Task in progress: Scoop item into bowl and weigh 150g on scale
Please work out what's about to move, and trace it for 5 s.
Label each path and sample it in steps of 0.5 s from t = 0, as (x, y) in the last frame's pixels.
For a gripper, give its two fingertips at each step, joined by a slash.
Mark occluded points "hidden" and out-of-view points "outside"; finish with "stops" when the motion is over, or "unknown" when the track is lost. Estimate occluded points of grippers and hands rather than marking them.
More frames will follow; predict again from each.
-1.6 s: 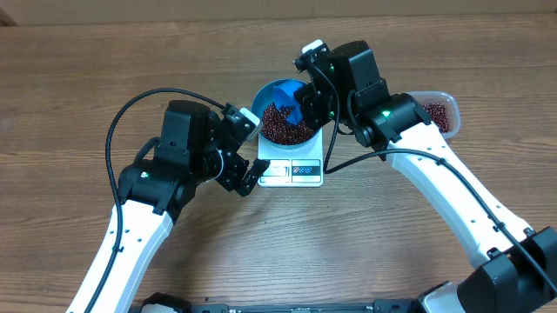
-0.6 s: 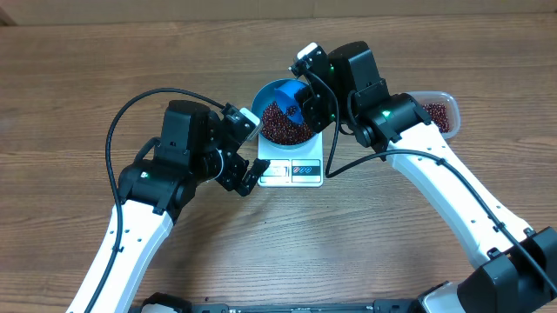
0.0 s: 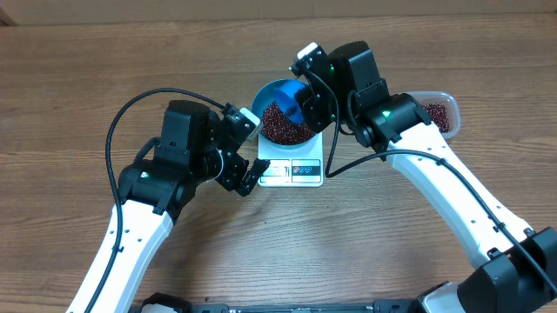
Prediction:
blue plastic scoop: (299, 102) (301, 101) (302, 100) (303, 99) (302, 103) (302, 103) (307, 100) stops
robot's right gripper: (301, 96)/(301, 96) (303, 93)/(303, 93) (305, 94)/(305, 94) (304, 92)/(304, 92) (304, 94)/(305, 93) (304, 93)/(305, 93) (313, 95)/(313, 95) (313, 91)/(313, 91) stops

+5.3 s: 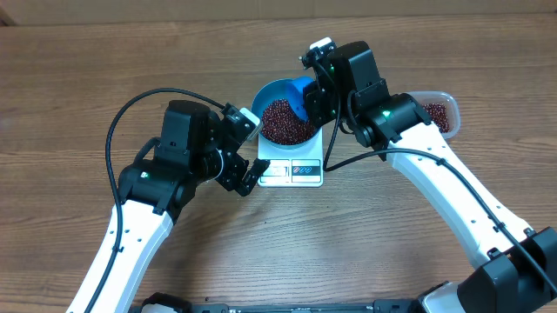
blue plastic scoop: (308, 99) (300, 103) (300, 103) (300, 103) (322, 88) (397, 71) (450, 89) (461, 91) (443, 98) (439, 107) (434, 116)
robot's right gripper: (309, 91)/(309, 91) (303, 94)/(303, 94) (302, 95)/(302, 95) (302, 95)/(302, 94) (332, 77)/(332, 77) (415, 60)/(415, 60) (453, 80)/(453, 80) (463, 75)/(463, 75) (454, 83)/(454, 83) (446, 90)/(446, 90) (449, 112)/(449, 112)

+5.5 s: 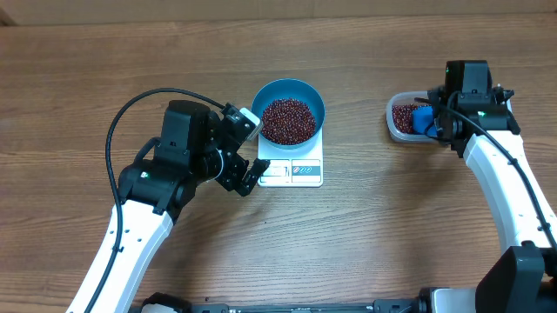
robot's right gripper: (442, 95)/(451, 129) (438, 92)/(452, 133) (450, 98)/(467, 140) (445, 121)/(467, 161) (431, 134)/(475, 156) (453, 117)/(509, 136) (454, 118)/(513, 124) stops

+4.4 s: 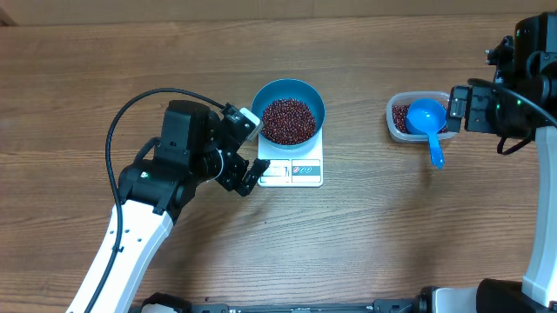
robot's left gripper: (233, 136)/(267, 165) (233, 136)/(267, 165) (233, 136)/(267, 165) (233, 136)/(267, 165) (226, 134)/(262, 162) (222, 134)/(258, 161) (225, 144)/(260, 172) (234, 150)/(267, 175) (247, 159)/(277, 186) (251, 158)/(280, 186) (238, 140)/(273, 164)

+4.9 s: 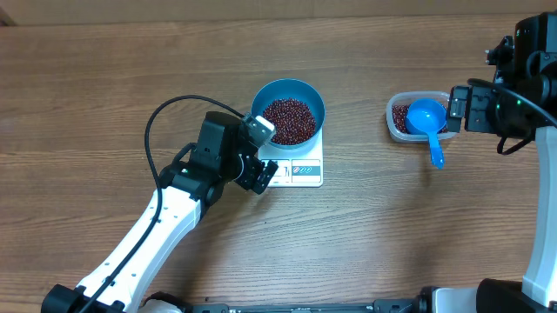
robot's left gripper: (241, 141)/(275, 166) (237, 138)/(273, 160) (243, 147)/(279, 166) (265, 167)/(297, 192) (238, 166)/(275, 191) (147, 146)/(200, 156) (103, 159)/(171, 165) (110, 170)/(176, 174) (139, 170)/(193, 175) (144, 183)/(192, 184) (144, 183)/(192, 184)

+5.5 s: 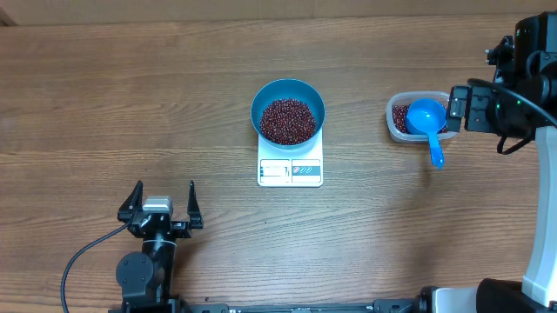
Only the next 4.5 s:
robot's right gripper: (451, 117)/(510, 122) (451, 117)/(510, 122) (449, 98)/(507, 104) (448, 79)/(506, 83) (436, 76)/(493, 75) (417, 103)/(470, 93) (414, 127)/(465, 116) (411, 141)/(460, 131) (404, 161)/(448, 153) (397, 173)/(438, 170)

